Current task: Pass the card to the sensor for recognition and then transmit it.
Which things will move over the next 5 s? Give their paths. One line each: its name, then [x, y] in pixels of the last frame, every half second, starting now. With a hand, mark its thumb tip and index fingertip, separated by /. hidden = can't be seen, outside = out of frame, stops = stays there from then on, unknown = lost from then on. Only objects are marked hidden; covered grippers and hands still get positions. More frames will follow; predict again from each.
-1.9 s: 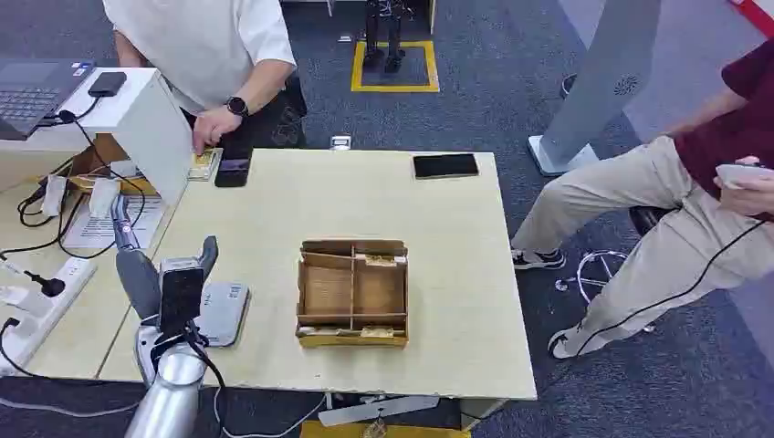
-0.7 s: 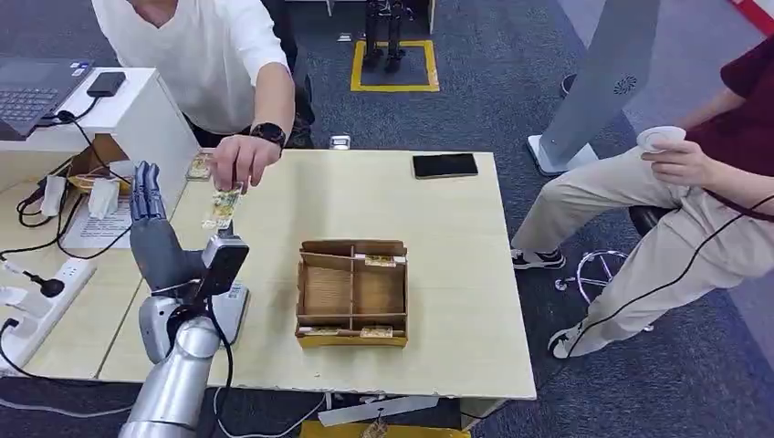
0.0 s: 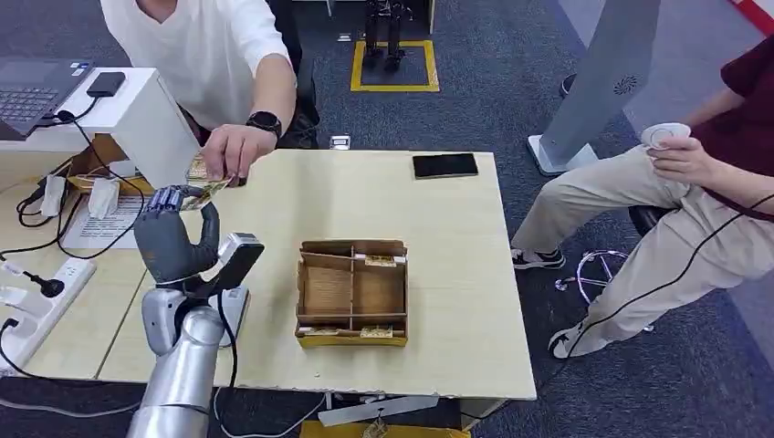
yellow patterned card: [206, 194] [203, 201] [197, 205] [185, 215] [177, 255] [202, 260] [223, 267] [226, 267] hidden hidden hidden
grey card reader: [220, 315] [220, 315] [220, 315] [220, 315] [220, 315] [220, 315] [220, 315] [223, 311] [235, 297] [239, 294] [241, 293]
white handheld controller: [669, 143] [675, 166] [689, 218] [693, 217] [698, 211] [694, 203] [690, 202] [689, 200] [682, 203] [663, 213] [654, 219]
robot hand: [207, 203]/[200, 192] [200, 202]/[193, 194] [196, 206]/[189, 196] [186, 214]/[179, 206] [179, 254]/[172, 246] [209, 257]/[203, 249] [233, 264]/[230, 255] [234, 265]/[230, 256] [235, 268]/[231, 257] [243, 273]/[241, 263] [252, 278]/[251, 270]
human hand, with wristwatch on the left: [209, 171]/[216, 180] [233, 185]/[230, 192] [248, 191]/[250, 198] [249, 191]/[252, 200] [249, 191]/[252, 200] [249, 191]/[251, 200] [243, 205]/[243, 216] [226, 246]/[239, 267] [234, 241]/[245, 258] [244, 228]/[255, 246] [249, 224]/[260, 243]
human hand on the right: [665, 139]/[648, 151] [675, 161]/[654, 177] [685, 214]/[676, 229] [688, 213]/[678, 227] [694, 206]/[682, 223] [691, 198]/[681, 215] [688, 197]/[679, 215] [685, 196]/[680, 214] [677, 196]/[672, 215] [655, 206]/[649, 222] [644, 211]/[639, 226]

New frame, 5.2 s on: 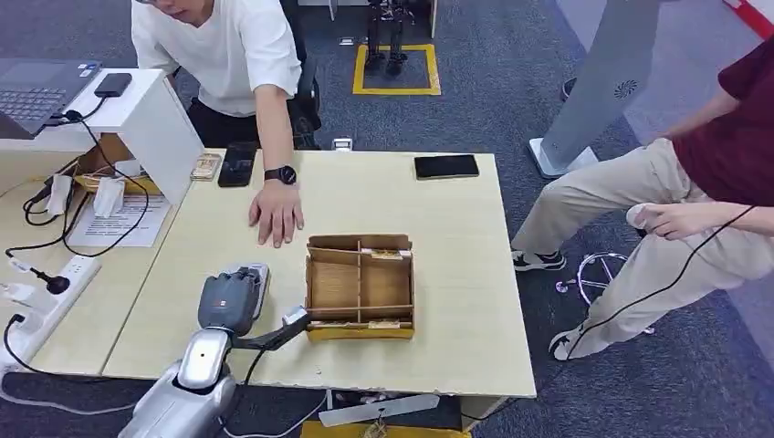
yellow patterned card: hidden hidden [265, 272] [224, 222] [205, 182] [222, 174] [261, 197] [258, 185] [255, 173] stops
white handheld controller: [653, 219] [663, 194] [718, 122] [692, 109] [652, 103] [651, 96] [693, 88] hidden hidden hidden hidden
robot hand: [255, 281]/[254, 272] [256, 281]/[255, 272] [271, 275]/[266, 264] [220, 227]/[206, 218] [201, 189]/[183, 181] [217, 170]/[184, 155] [242, 169]/[183, 138] [253, 214]/[189, 162] [264, 260]/[195, 185] [272, 292]/[206, 207] [298, 323]/[251, 227]
human hand, with wristwatch on the left: [250, 224]/[261, 243] [252, 225]/[262, 243] [250, 224]/[262, 243] [246, 208]/[249, 211] [237, 185]/[227, 167] [239, 172]/[238, 165] [266, 179]/[264, 186] [257, 163]/[255, 178] [247, 147]/[247, 169] [244, 138]/[246, 163] [260, 171]/[268, 193]
human hand on the right: [643, 211]/[639, 226] [652, 191]/[648, 203] [709, 116]/[692, 125] [690, 99]/[669, 109] [663, 88]/[632, 101] [664, 81]/[631, 94] [709, 74]/[671, 82] [737, 97]/[710, 109] [766, 121]/[749, 136] [769, 115]/[759, 134] [765, 109]/[755, 127]

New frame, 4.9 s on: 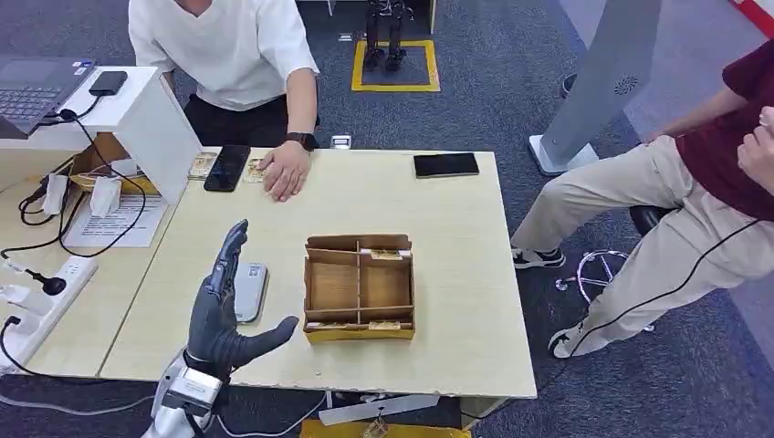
white handheld controller: hidden hidden [752, 126] [732, 135] [720, 141] [717, 144] [717, 146] [716, 151] [714, 157] [714, 156] [716, 147]
robot hand: [295, 319]/[246, 224] [310, 339]/[271, 240] [330, 350]/[299, 256] [334, 344]/[317, 263] [337, 338]/[335, 268] [335, 331]/[347, 266] [334, 332]/[355, 269] [333, 326]/[350, 280] [339, 321]/[346, 304] [343, 332]/[356, 312] [340, 347]/[363, 304]
human hand, with wristwatch on the left: [258, 167]/[266, 190] [269, 189]/[277, 203] [267, 198]/[279, 217] stops
human hand on the right: [766, 110]/[756, 128] [762, 105]/[751, 122] [738, 109]/[729, 125] [715, 116]/[711, 127] [699, 122]/[699, 134] [694, 128]/[694, 138] [695, 132]/[695, 141] [695, 136]/[693, 146] [693, 143]/[690, 153] [694, 141]/[691, 152] [701, 129]/[697, 144]

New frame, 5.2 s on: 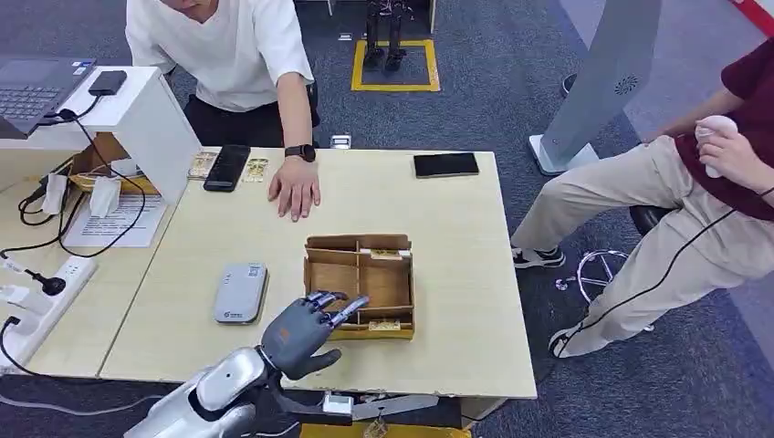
white handheld controller: [717, 143] [718, 143] [709, 145] [700, 149] [697, 154] [694, 159] [692, 167] [690, 173] [690, 171] [692, 167] [693, 163]
robot hand: [339, 353]/[366, 300] [340, 352]/[347, 298] [335, 347]/[335, 295] [325, 330]/[333, 278] [329, 318]/[351, 270] [335, 321]/[364, 277] [337, 319]/[368, 273] [337, 316]/[371, 268] [338, 315]/[365, 276] [339, 314]/[356, 286] [340, 314]/[348, 297]
human hand, with wristwatch on the left: [269, 198]/[281, 217] [270, 198]/[281, 217] [274, 205]/[288, 220] [281, 236]/[309, 241] [246, 259]/[279, 267] [259, 250]/[266, 252] [284, 253]/[279, 253] [294, 257]/[284, 254] stops
human hand on the right: [704, 125]/[699, 140] [706, 125]/[701, 142] [695, 127]/[691, 144] [682, 134]/[683, 147] [678, 138]/[680, 150] [675, 144]/[675, 155] [667, 157]/[670, 168] [665, 165]/[669, 175] [667, 162]/[670, 172] [670, 156]/[672, 167] [672, 151]/[673, 162]

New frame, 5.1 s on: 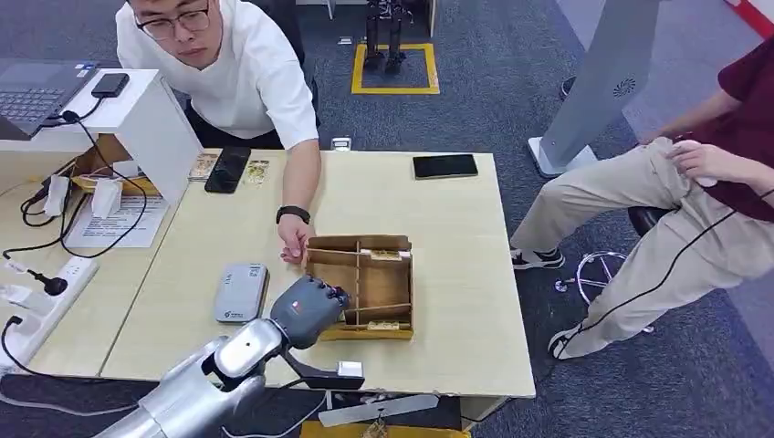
yellow patterned card: [327, 316] [327, 323] [327, 330] [326, 333] [322, 328] [307, 307] [287, 274] [275, 244] [262, 213] [263, 196] [261, 181]
white handheld controller: [693, 162] [695, 158] [698, 154] [707, 143] [721, 129] [715, 121] [691, 114] [672, 118] [654, 121] [682, 120] hidden
robot hand: [340, 313]/[346, 299] [338, 320]/[345, 308] [337, 326]/[344, 317] [334, 329]/[342, 320] [327, 325]/[336, 314] [305, 306]/[315, 293] [275, 269]/[286, 259] [263, 238]/[273, 229] [251, 206]/[260, 198] [270, 212]/[241, 172] [272, 220]/[210, 166]
human hand, with wristwatch on the left: [294, 258]/[282, 254] [292, 258]/[281, 255] [291, 258]/[280, 256] [289, 258]/[279, 256] [287, 256]/[278, 256] [287, 239]/[277, 239] [286, 214]/[278, 215] [283, 211]/[279, 214] [281, 208]/[279, 213] [273, 185]/[280, 194] [259, 168]/[263, 178]
human hand on the right: [672, 150]/[674, 161] [677, 144]/[676, 156] [681, 139]/[678, 152] [692, 128]/[686, 143] [711, 116]/[698, 132] [705, 111]/[692, 124] [680, 109]/[668, 120] [663, 113]/[650, 122] [646, 117]/[632, 125] [672, 113]/[659, 122] [728, 113]/[717, 126]

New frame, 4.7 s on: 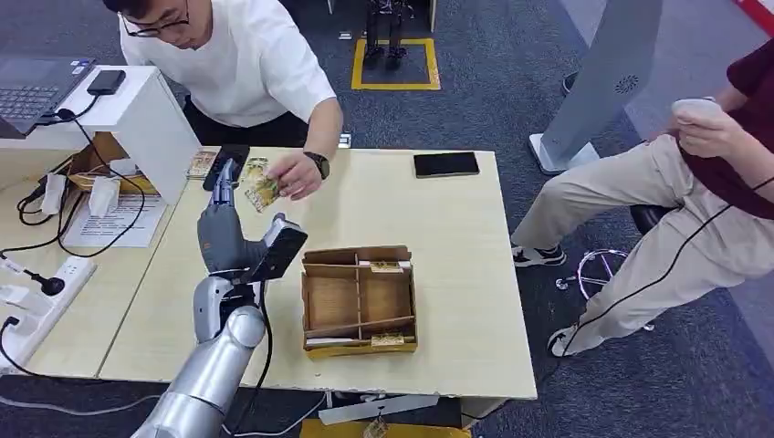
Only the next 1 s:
yellow patterned card: [265, 190] [259, 175] [257, 172]
robot hand: [281, 218]/[232, 162] [265, 221]/[195, 168] [221, 243]/[118, 202]
human hand, with wristwatch on the left: [269, 174]/[281, 185] [252, 163]/[251, 173] [247, 144]/[243, 167]
human hand on the right: [687, 110]/[674, 120] [755, 114]/[745, 131] outside

